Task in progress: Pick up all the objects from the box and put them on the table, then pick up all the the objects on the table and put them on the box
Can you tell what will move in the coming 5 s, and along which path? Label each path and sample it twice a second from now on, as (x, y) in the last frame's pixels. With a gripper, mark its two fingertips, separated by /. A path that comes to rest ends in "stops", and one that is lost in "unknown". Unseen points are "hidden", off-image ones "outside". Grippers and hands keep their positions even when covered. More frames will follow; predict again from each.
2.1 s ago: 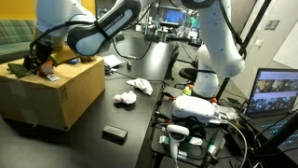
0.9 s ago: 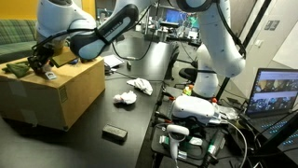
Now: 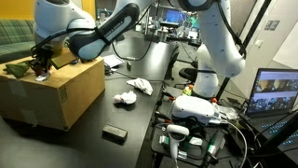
red plush radish with green leaves: (29, 70) (32, 71) (57, 71) (83, 71) (103, 87) (111, 110) (109, 116) (107, 114) stops
gripper: (47, 69)/(45, 70) (52, 73)/(51, 74) (76, 56)/(75, 56) (102, 55)/(101, 56) (118, 81)/(117, 82) (123, 103)/(123, 104) (119, 110)/(119, 111) (119, 108)/(117, 114) (120, 108)/(115, 119) (124, 116)/(119, 128) (125, 125)/(121, 137)

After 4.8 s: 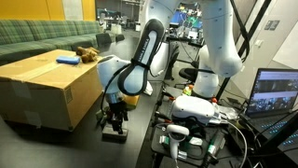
dark grey rectangular eraser: (115, 133) (115, 133) (113, 135) (112, 134) (112, 132) (113, 131) (114, 132) (115, 132) (113, 130) (113, 130) (113, 123)
gripper: (126, 120)/(121, 133) (124, 130)/(119, 143) (121, 132)/(116, 145) (119, 130)/(115, 143) (118, 125)/(115, 137) (118, 121)/(115, 132) (118, 120)/(116, 131) (120, 125)/(119, 136) (120, 127)/(119, 134) (120, 127)/(119, 134) (122, 122)/(122, 129)

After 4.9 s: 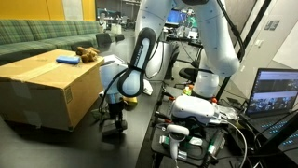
dark grey rectangular eraser: (115, 127) (109, 114) (103, 101) (97, 88) (84, 76) (70, 66) (55, 66) (48, 71) (44, 71) stops
gripper: (121, 124)/(121, 131) (122, 115)/(121, 123) (115, 102)/(113, 109) (105, 82)/(99, 88) (93, 70)/(84, 74) (81, 63)/(70, 66) (63, 64)/(50, 66) (56, 71)/(43, 74) (52, 70)/(37, 73) (55, 65)/(33, 69) (70, 59)/(52, 66)

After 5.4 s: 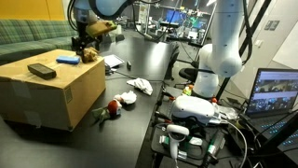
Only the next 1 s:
gripper: (97, 50)/(84, 56) (126, 45)/(115, 50) (143, 47)/(134, 50)

